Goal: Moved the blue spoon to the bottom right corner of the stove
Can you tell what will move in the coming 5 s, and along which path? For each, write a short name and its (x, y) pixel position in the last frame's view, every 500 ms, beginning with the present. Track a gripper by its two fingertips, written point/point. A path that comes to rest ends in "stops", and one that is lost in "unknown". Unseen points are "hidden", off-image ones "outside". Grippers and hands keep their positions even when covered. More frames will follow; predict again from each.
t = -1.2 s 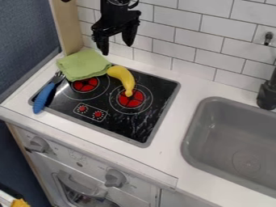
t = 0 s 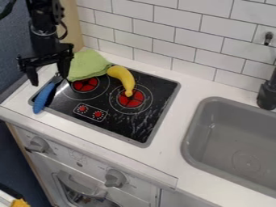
blue-handled fork: (47, 92) (47, 92) (47, 92) (44, 93) (40, 94) (60, 91) (96, 85) (141, 107) (159, 125) stops
black robot gripper: (35, 86)/(64, 78) (34, 91)/(63, 87) (34, 101)/(60, 96) (36, 101)/(54, 96) (37, 100)/(47, 96) (58, 96)/(64, 90) (92, 88)/(97, 82) (141, 113)/(145, 105) (160, 130)/(163, 122) (160, 134)/(164, 118) (158, 127)/(163, 107)

